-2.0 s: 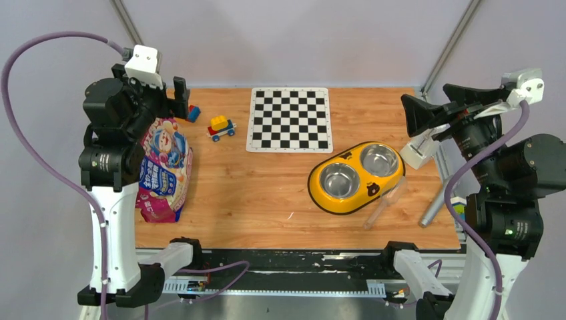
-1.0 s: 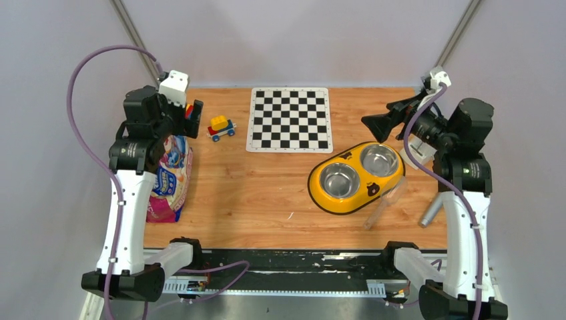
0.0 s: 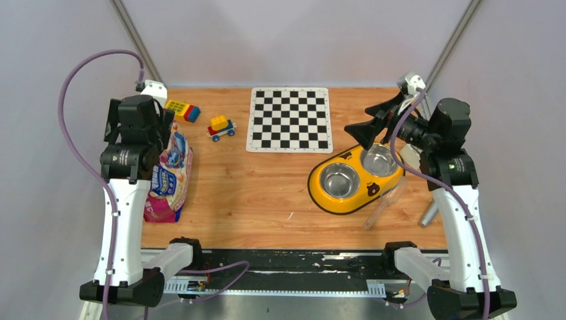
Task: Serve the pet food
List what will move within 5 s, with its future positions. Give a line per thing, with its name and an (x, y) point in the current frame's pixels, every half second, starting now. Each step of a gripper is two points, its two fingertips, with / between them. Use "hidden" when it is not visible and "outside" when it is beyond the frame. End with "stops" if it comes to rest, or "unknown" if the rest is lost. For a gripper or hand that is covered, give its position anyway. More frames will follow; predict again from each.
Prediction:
colorful cat food bag: (166, 167) (166, 167) (166, 167) (166, 167) (166, 167) (166, 167) (166, 167) (179, 170) (195, 166) (228, 148) (237, 149)
robot's left gripper: (115, 128)/(150, 133) (106, 140)/(140, 141) (123, 139)/(156, 142) (132, 145)/(154, 147) (137, 146)/(150, 147) (144, 147)/(144, 147) (148, 147)/(148, 147) (168, 141)/(168, 141) (195, 133)/(195, 133) (219, 121)/(219, 121) (229, 126)/(229, 126)

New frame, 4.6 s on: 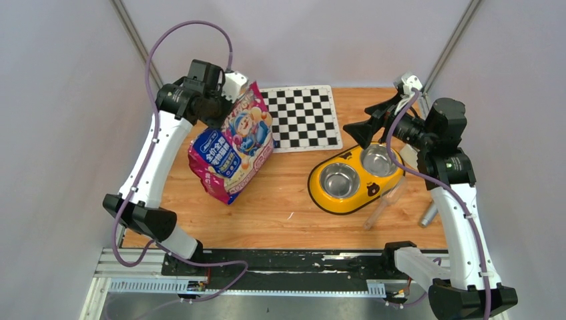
colorful cat food bag: (233, 146) (238, 149) (243, 152) (244, 148) (244, 144) (241, 143) (209, 148) (184, 161) (212, 182) stops
checkerboard mat: (296, 118) (300, 119) (303, 119) (306, 120) (309, 120) (310, 120) (309, 120) (308, 119) (308, 117) stops
robot's left gripper: (221, 122)/(221, 122) (231, 126)/(231, 126) (241, 127)/(241, 127) (244, 123)/(244, 123) (235, 112)/(235, 112) (231, 112)/(231, 112) (195, 110)/(195, 110) (176, 113)/(176, 113) (138, 74)/(138, 74) (154, 77)/(182, 87) (185, 112)/(213, 128)
robot's right gripper: (344, 126)/(363, 109) (344, 126)/(364, 109) (344, 124)/(365, 108) (345, 124)/(365, 107) (345, 124)/(365, 107) (333, 118)/(351, 107) (300, 130)/(315, 129) (282, 157)/(299, 156) (272, 154)/(290, 152) (267, 146)/(284, 144) (279, 117)/(297, 111)

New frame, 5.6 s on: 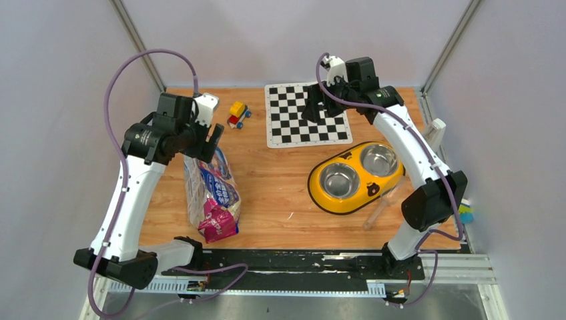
colorful cat food bag: (212, 182) (212, 182) (220, 174) (232, 161) (249, 168) (258, 172) stops
robot's left gripper: (191, 142)/(214, 152) (202, 162)/(206, 164) (205, 154)/(205, 154) (229, 141)/(229, 141) (256, 147)/(256, 147) (244, 110)/(259, 136) (233, 107)/(251, 134) (233, 97)/(251, 126) (223, 110)/(241, 140) (230, 95)/(250, 121) (221, 83)/(245, 103)
robot's right gripper: (302, 116)/(322, 107) (306, 114)/(328, 105) (308, 113)/(331, 103) (325, 102)/(349, 94) (332, 101)/(356, 93) (329, 106)/(352, 98) (319, 118)/(340, 106) (324, 134)/(343, 116) (323, 166)/(334, 143) (315, 170)/(327, 153) (307, 177)/(315, 166)

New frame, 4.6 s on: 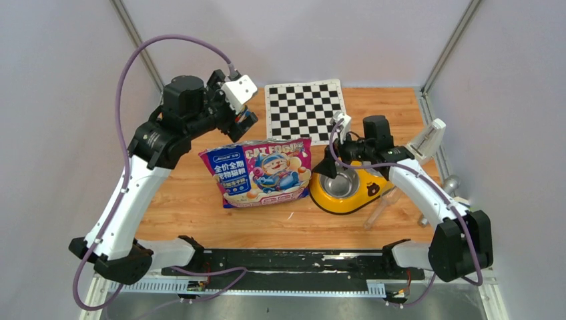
robot's left gripper: (232, 93)/(253, 119) (221, 84)/(245, 103) (233, 87)/(255, 106) (239, 96)/(259, 114) (237, 90)/(255, 111) (235, 105)/(249, 121) (231, 112)/(241, 124) (236, 118)/(243, 127) (237, 122)/(243, 128) stops
robot's right gripper: (313, 170)/(325, 154) (305, 178)/(313, 168) (292, 177)/(301, 168) (285, 159)/(295, 151) (302, 122)/(317, 106) (304, 135)/(318, 118) (285, 145)/(292, 118) (292, 156)/(297, 128) (292, 159)/(297, 131) (287, 159)/(290, 130) (279, 168)/(281, 137)

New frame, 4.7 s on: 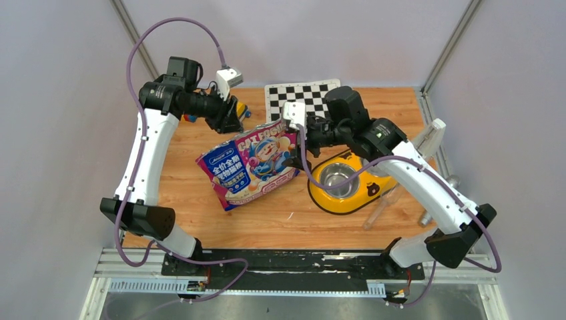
robot's left gripper: (238, 123)/(243, 130) (238, 123)/(243, 130) (238, 128)/(242, 133) (243, 133)/(243, 133) (246, 138)/(246, 138) (248, 143)/(248, 143) stops
robot's right gripper: (282, 164)/(285, 133) (278, 169)/(279, 137) (272, 169)/(273, 137) (261, 166)/(260, 151) (249, 161)/(248, 150) (245, 157)/(244, 145) (244, 157)/(243, 148) (243, 156)/(242, 149) stops

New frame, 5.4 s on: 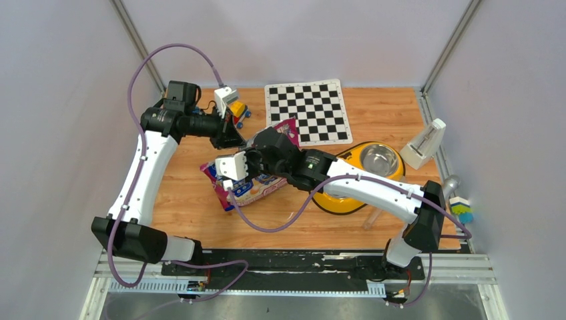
robot's right gripper: (243, 152)/(243, 151) (244, 152)/(243, 151) (244, 149)/(244, 148) (262, 137)/(262, 136) (254, 151)/(257, 136) (252, 138)/(264, 129) (248, 144)/(257, 141) (245, 148)/(253, 147) (245, 148)/(251, 147) (243, 152)/(245, 151) (244, 151)/(244, 151)

